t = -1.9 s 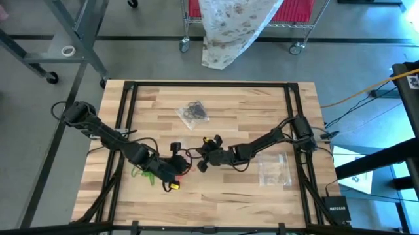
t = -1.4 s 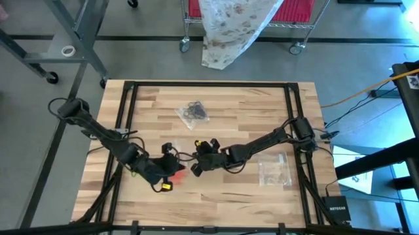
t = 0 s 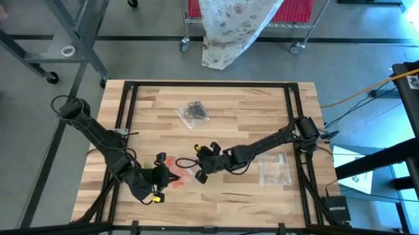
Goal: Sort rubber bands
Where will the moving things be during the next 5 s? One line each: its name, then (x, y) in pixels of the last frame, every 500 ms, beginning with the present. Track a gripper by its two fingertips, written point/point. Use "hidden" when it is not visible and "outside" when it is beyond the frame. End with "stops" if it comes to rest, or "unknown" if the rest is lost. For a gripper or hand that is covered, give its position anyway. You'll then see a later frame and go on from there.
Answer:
robot's left gripper: (181, 178)/(181, 178) (177, 174)/(177, 174) (177, 174)/(177, 174) (177, 174)/(177, 174) (178, 174)/(178, 174) (178, 174)/(178, 174) (181, 176)/(181, 176) (184, 165)/(184, 165) (180, 163)/(180, 163) (173, 176)/(173, 176) (180, 161)/(180, 161)
robot's right gripper: (196, 161)/(196, 161) (195, 163)/(195, 163) (198, 165)/(201, 158) (209, 186)/(210, 175) (193, 189)/(197, 181) (190, 185)/(191, 183) (198, 181)/(198, 181) (200, 190)/(200, 190) (195, 179)/(195, 179) (199, 165)/(199, 165) (186, 173)/(186, 173)

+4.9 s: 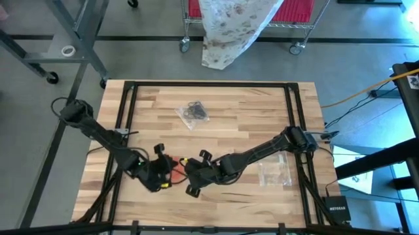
clear plastic bag with orange bands: (180, 168) (174, 169) (172, 171) (174, 174) (177, 172) (179, 167) (178, 166) (178, 165) (177, 161) (177, 158) (178, 156)
robot's left gripper: (179, 164)/(179, 164) (170, 162)/(170, 162) (170, 170)/(170, 170) (170, 174)/(170, 174) (181, 196)/(181, 196) (184, 188)/(184, 188) (185, 183)/(185, 183) (185, 175)/(185, 175) (184, 167)/(184, 167) (180, 161)/(180, 161) (180, 159)/(179, 166)
robot's right gripper: (188, 173)/(188, 173) (181, 166)/(182, 164) (175, 172)/(177, 165) (173, 168)/(175, 161) (194, 167)/(196, 159) (196, 166)/(198, 159) (191, 164)/(195, 157) stops

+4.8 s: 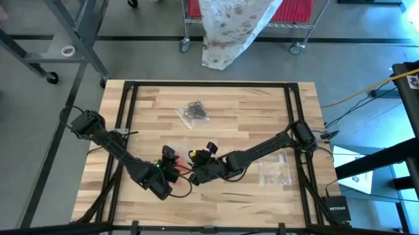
clear plastic bag with orange bands: (177, 156) (178, 157) (179, 158) (179, 159) (177, 159) (176, 159) (176, 160) (178, 159) (184, 157) stops
robot's left gripper: (179, 156)/(178, 161) (180, 159)/(181, 167) (177, 155)/(178, 162) (174, 175)/(175, 183) (160, 176)/(162, 183) (163, 171)/(166, 178) (164, 172)/(166, 179) stops
robot's right gripper: (189, 162)/(193, 155) (189, 162)/(193, 156) (189, 163)/(193, 157) (191, 166)/(194, 159) (186, 167)/(189, 160) (181, 162)/(184, 155) (182, 162)/(183, 158) (191, 156)/(191, 156) (201, 148)/(201, 148) (196, 152)/(197, 151) (198, 154)/(202, 148)

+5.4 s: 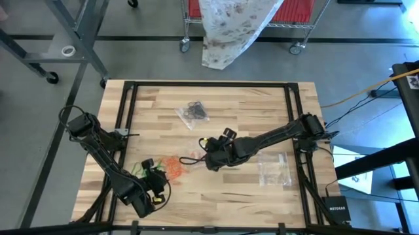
clear plastic bag with orange bands: (196, 155) (196, 153) (195, 152) (195, 151) (195, 149) (195, 147) (192, 143) (190, 139) stops
robot's left gripper: (166, 173)/(168, 179) (170, 185)/(171, 193) (175, 180)/(176, 187) (177, 177)/(179, 184) (181, 176)/(182, 183) (182, 175)/(183, 182) (175, 174)/(177, 181) (168, 179)/(169, 186) (168, 181)/(168, 188) (163, 180)/(164, 187) (163, 178)/(164, 185)
robot's right gripper: (211, 149)/(215, 142) (215, 149)/(219, 142) (211, 148)/(216, 141) (204, 159)/(208, 151) (198, 177)/(200, 169) (193, 170)/(195, 163) (186, 162)/(188, 155) (187, 174)/(188, 166) (185, 173)/(187, 165) (177, 184)/(176, 175) (177, 187)/(176, 181)

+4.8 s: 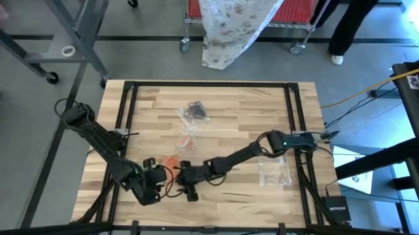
robot's right gripper: (177, 189)/(176, 181) (177, 181)/(177, 181) (181, 173)/(181, 173) (187, 155)/(187, 155) (187, 145)/(187, 145) (186, 149)/(189, 143) (182, 175)/(183, 167) (184, 173)/(185, 168) (189, 167)/(189, 167) (196, 148)/(196, 148) (189, 142)/(189, 142)

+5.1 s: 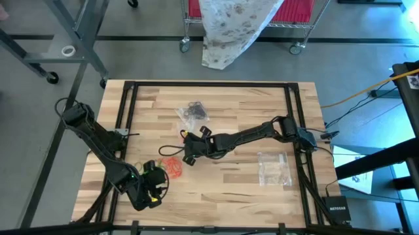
robot's left gripper: (166, 180)/(168, 187) (166, 180)/(168, 187) (167, 180)/(168, 187) (167, 180)/(168, 187) (167, 179)/(167, 186) (161, 177)/(162, 182) (161, 173)/(161, 177) (162, 172)/(163, 176) (164, 169)/(165, 172) stops
robot's right gripper: (189, 142)/(189, 142) (186, 142)/(189, 138) (191, 156)/(194, 148) (184, 166)/(187, 158) (184, 167)/(187, 159) (184, 168)/(187, 160) (181, 173)/(182, 164) (179, 179)/(179, 170) (179, 177)/(179, 172) (182, 171)/(182, 171) (194, 163)/(194, 162)

